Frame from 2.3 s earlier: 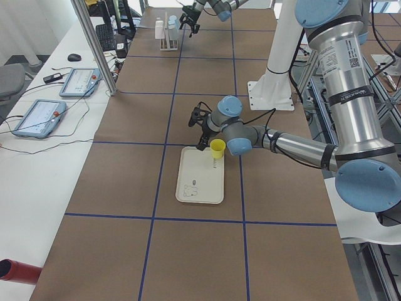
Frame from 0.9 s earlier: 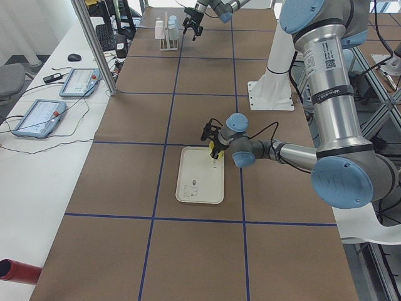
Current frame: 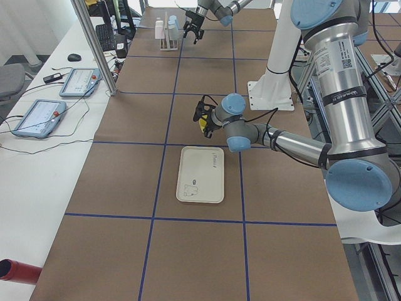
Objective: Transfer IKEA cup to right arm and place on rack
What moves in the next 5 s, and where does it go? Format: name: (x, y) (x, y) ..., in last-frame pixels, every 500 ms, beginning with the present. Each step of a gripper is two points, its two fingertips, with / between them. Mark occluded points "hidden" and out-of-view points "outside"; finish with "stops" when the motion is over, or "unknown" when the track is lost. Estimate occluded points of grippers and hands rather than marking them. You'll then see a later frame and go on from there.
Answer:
yellow cup: (206, 124) (200, 94) (194, 64) (192, 54) (193, 54) (194, 54) (194, 54) (195, 54) (195, 53) (193, 51) (185, 46)
robot's left gripper: (204, 129)/(205, 128) (197, 89)/(197, 88) (197, 64)/(197, 64) (198, 59)/(198, 59) (199, 60)/(199, 59) (199, 60)/(199, 60) (199, 62)/(199, 61) (200, 61)/(200, 61) (200, 62)/(200, 60) (200, 70)/(196, 56) (199, 87)/(197, 69)
robot's right gripper: (195, 44)/(186, 38) (192, 50)/(182, 44) (189, 56)/(179, 49) (195, 60)/(183, 53) (202, 61)/(189, 54) (206, 61)/(192, 55) (206, 61)/(192, 54) (205, 59)/(192, 53) (202, 60)/(193, 55) (200, 58)/(191, 53) (192, 51)/(183, 46)

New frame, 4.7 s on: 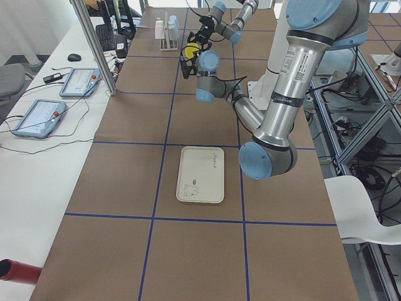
yellow cup: (192, 50) (181, 42) (170, 25) (159, 6) (157, 3) (156, 2) (156, 3) (156, 6) (157, 10) (157, 12) (158, 13)
robot's left gripper: (199, 76)/(195, 59) (197, 94)/(196, 77) (196, 104)/(197, 86) stops
robot's right gripper: (198, 56)/(189, 51) (188, 48)/(179, 43) (172, 30)/(165, 23) (164, 5)/outside outside outside outside (158, 4)/(152, 5) (159, 5)/(153, 7) stops

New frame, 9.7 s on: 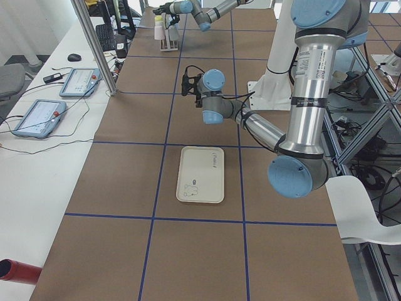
robot's left gripper: (197, 102)/(198, 84) (197, 101)/(198, 84) (197, 101)/(198, 83) (198, 100)/(199, 82) (198, 99)/(199, 82) (198, 100)/(199, 82) (198, 100)/(199, 82) (197, 104)/(199, 87) (185, 133)/(192, 118) (172, 183)/(184, 168) (174, 227)/(186, 208)
robot's right gripper: (161, 7)/(155, 12) (162, 7)/(154, 13) (159, 3)/(151, 6) (165, 11)/(155, 5) (170, 16)/(163, 5) (177, 15)/(171, 6) (184, 15)/(179, 7) (197, 11)/(195, 4) (207, 11)/(206, 5) stops

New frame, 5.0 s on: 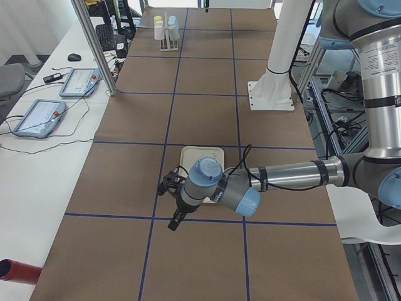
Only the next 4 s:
robot's left gripper: (173, 226)/(185, 207) (183, 234)/(193, 213) (185, 226)/(192, 205) (193, 226)/(202, 205) (188, 225)/(197, 203) (185, 223)/(195, 201) (186, 225)/(196, 203) stops
robot's right gripper: (208, 11)/(207, 7) (208, 10)/(207, 5) (208, 5)/outside (208, 5)/outside (208, 6)/outside stops

